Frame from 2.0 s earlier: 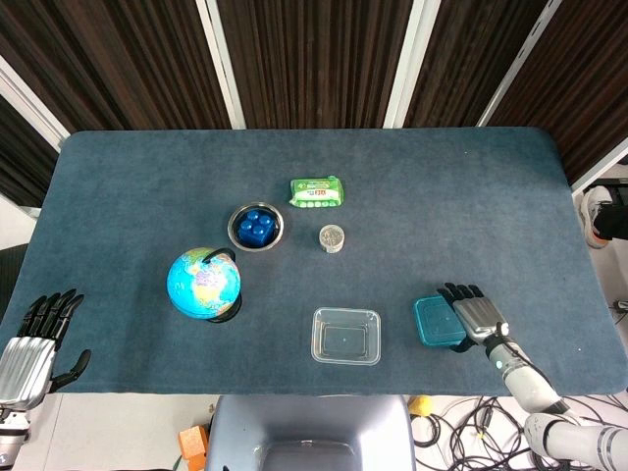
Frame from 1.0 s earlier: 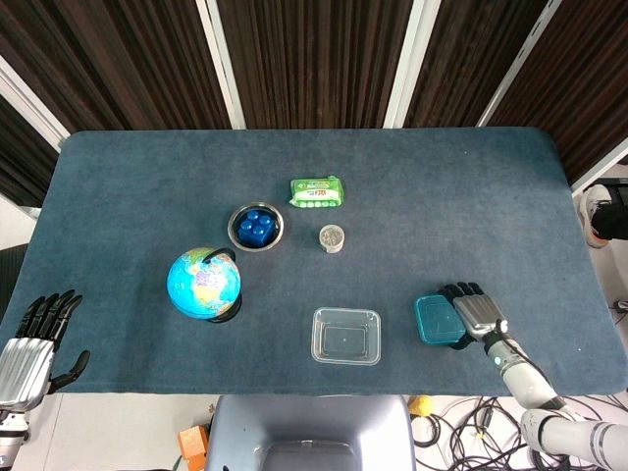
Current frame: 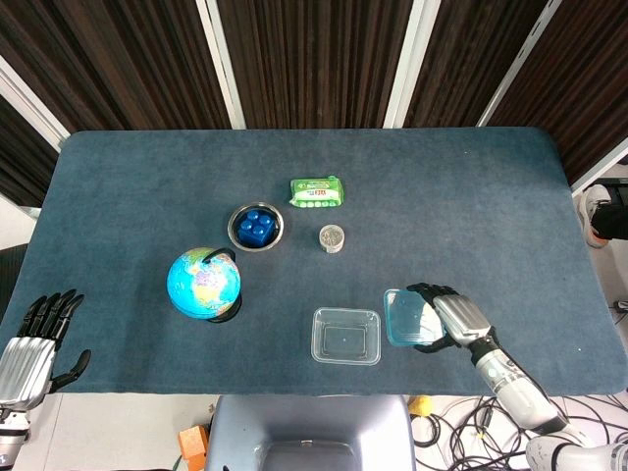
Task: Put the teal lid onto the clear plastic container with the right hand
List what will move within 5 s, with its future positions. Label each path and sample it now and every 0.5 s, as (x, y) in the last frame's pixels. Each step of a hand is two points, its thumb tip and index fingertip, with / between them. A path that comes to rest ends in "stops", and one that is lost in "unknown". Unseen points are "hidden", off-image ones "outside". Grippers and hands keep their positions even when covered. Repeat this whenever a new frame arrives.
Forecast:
teal lid: (415, 317) (377, 318) (354, 328) (351, 332) (351, 331) (356, 331) (355, 330) (357, 330) (354, 333) (355, 332) (349, 332)
right robot hand: (415, 346)/(407, 287) (375, 349)/(371, 288) (350, 359)/(349, 297) (347, 364)/(348, 302) (347, 363)/(348, 302) (351, 362)/(352, 301) (350, 362)/(351, 301) (353, 361)/(354, 301) (352, 363)/(352, 303) (352, 362)/(352, 304) (346, 361)/(346, 302)

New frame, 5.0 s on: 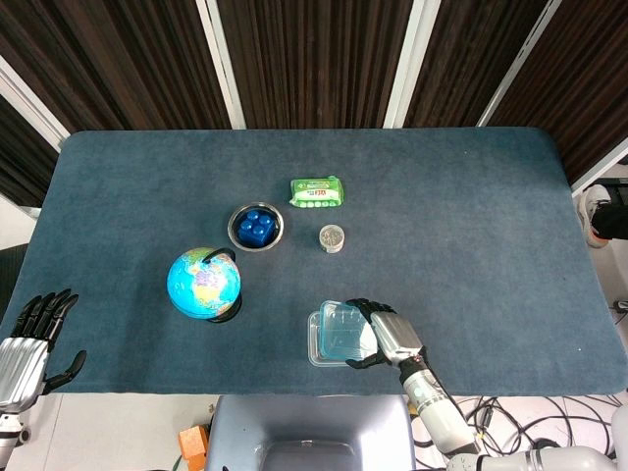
left robot hand: (83, 351)/(77, 294) (82, 352)/(77, 295) (82, 352)/(77, 295) (82, 353)/(77, 296) (81, 353)/(75, 296) (80, 353)/(73, 296) (78, 353)/(71, 296) (77, 352)/(69, 295) stops
right robot hand: (346, 361)/(346, 302) (343, 364)/(341, 304) (339, 365)/(338, 306) (339, 366)/(336, 315) stops

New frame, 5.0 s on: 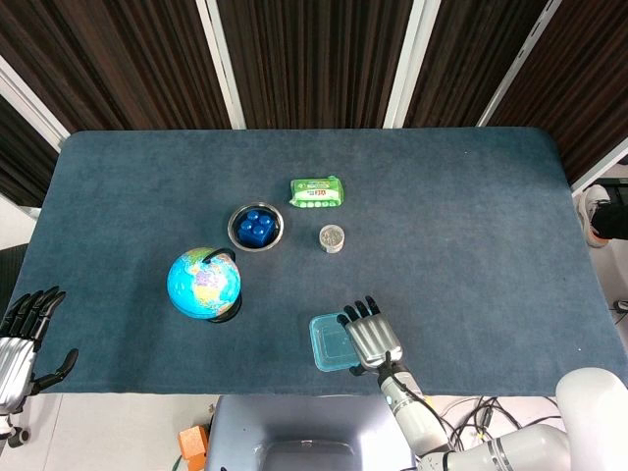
right robot hand: (350, 369)/(338, 319) (356, 370)/(336, 308) (354, 370)/(331, 308) (338, 361)/(323, 319) (337, 356)/(322, 313) stops

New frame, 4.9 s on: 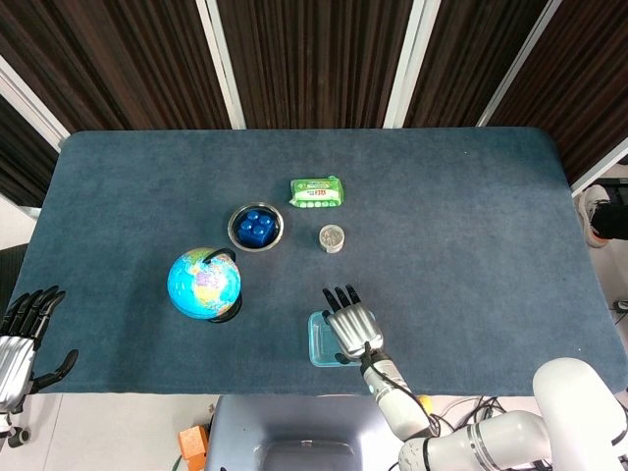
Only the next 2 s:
right robot hand: (336, 355)/(324, 313) (336, 355)/(324, 313) (358, 350)/(340, 298) (429, 351)/(422, 292) (516, 357)/(530, 297)

